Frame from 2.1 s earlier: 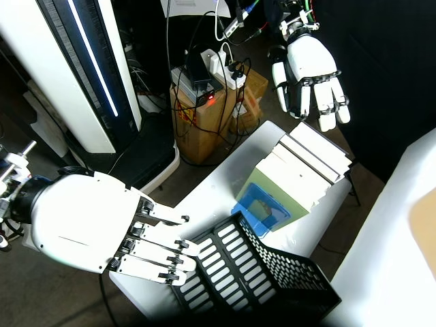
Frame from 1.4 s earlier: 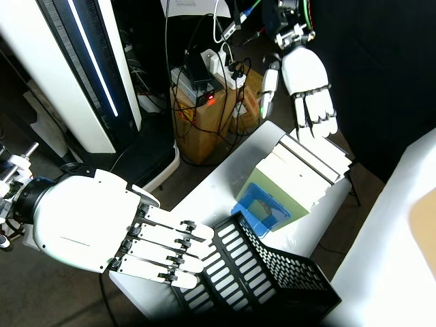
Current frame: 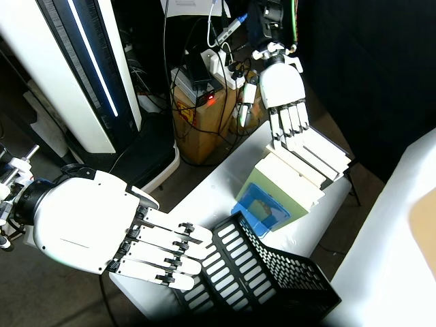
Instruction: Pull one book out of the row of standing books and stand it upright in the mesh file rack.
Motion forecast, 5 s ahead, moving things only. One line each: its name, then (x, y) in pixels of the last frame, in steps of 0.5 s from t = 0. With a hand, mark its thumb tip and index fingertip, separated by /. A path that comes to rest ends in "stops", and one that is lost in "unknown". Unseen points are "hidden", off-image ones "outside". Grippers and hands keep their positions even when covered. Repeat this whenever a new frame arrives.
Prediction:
cream hardcover book: (292, 168) (279, 163) (272, 160) (267, 158) stops
left robot hand: (157, 208)/(211, 236) (157, 209)/(211, 239) (163, 205)/(212, 230) (172, 200)/(213, 220) (201, 155)/(233, 156) (233, 143)/(256, 138) (243, 136)/(272, 127) (243, 127)/(282, 112) (249, 130)/(281, 104) (248, 149)/(283, 134) (248, 153)/(282, 135)
right robot hand: (242, 126)/(278, 150) (229, 116)/(262, 141) (232, 107)/(265, 131) (240, 99)/(272, 121) (268, 97)/(305, 114) (285, 98)/(319, 114) (284, 99)/(317, 115) (288, 94)/(320, 110) (290, 87)/(320, 102) stops

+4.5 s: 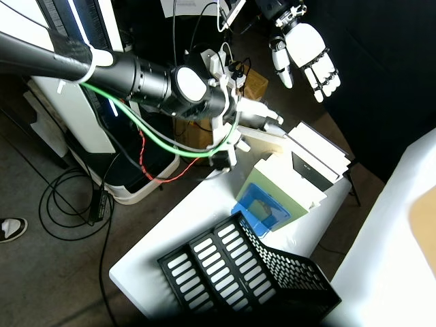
cream hardcover book: (266, 157) (266, 159) (265, 161) (264, 163) (264, 165) (263, 167) (263, 166) (262, 157) (267, 151) (273, 144) (257, 155)
left robot hand: (248, 149)/(283, 134) (248, 153)/(282, 135) (248, 157)/(281, 137) (248, 161)/(279, 138) (245, 163)/(279, 140) (237, 166)/(275, 145) (242, 162)/(269, 147) (236, 153)/(264, 134) (240, 146)/(271, 127) (245, 140)/(278, 120) (229, 148)/(267, 132)
right robot hand: (290, 87)/(320, 102) (290, 89)/(321, 104) (291, 92)/(322, 107) (292, 94)/(324, 110) (295, 96)/(327, 113) (295, 100)/(326, 119) (294, 98)/(325, 117) (293, 97)/(326, 115) (294, 95)/(327, 113) stops

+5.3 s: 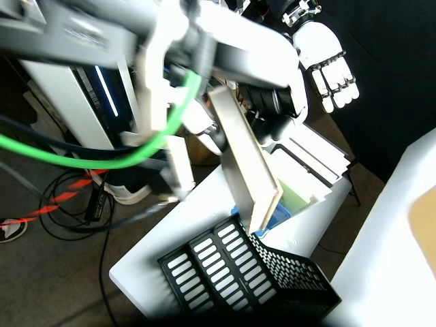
cream hardcover book: (247, 162) (236, 199) (226, 236) (243, 243) (270, 243) (281, 263) (270, 282) (256, 287) (255, 287) (256, 286) (260, 283)
black mesh file rack: (249, 277) (249, 277) (249, 277) (249, 277) (249, 277) (249, 277) (248, 278) (243, 281) (241, 282) stops
left robot hand: (220, 153)/(261, 139) (212, 191)/(253, 184) (204, 230)/(245, 228) (229, 236)/(269, 232) (261, 234)/(298, 229) (271, 253)/(311, 250) (257, 279)/(300, 284) (243, 287)/(281, 296) (242, 291)/(281, 300) (238, 289)/(294, 301) (230, 278)/(326, 295)
right robot hand: (296, 94)/(330, 112) (294, 95)/(328, 113) (292, 96)/(325, 114) (290, 97)/(324, 115) (288, 100)/(322, 117) (288, 100)/(325, 118) (286, 103)/(323, 120) (285, 105)/(323, 122) (284, 106)/(321, 124) stops

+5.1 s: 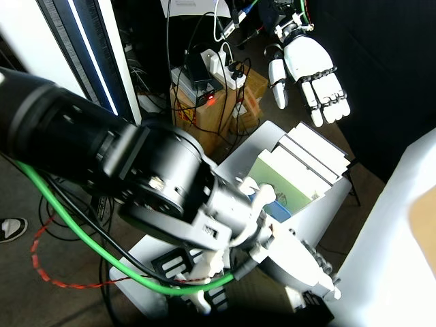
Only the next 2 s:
left robot hand: (228, 276)/(332, 294) (223, 229)/(328, 243) (205, 197)/(300, 215) (185, 169)/(265, 192) (164, 142)/(231, 169)
right robot hand: (282, 108)/(319, 126) (283, 104)/(321, 121) (284, 94)/(325, 106) (286, 82)/(330, 90) (288, 70)/(335, 73)

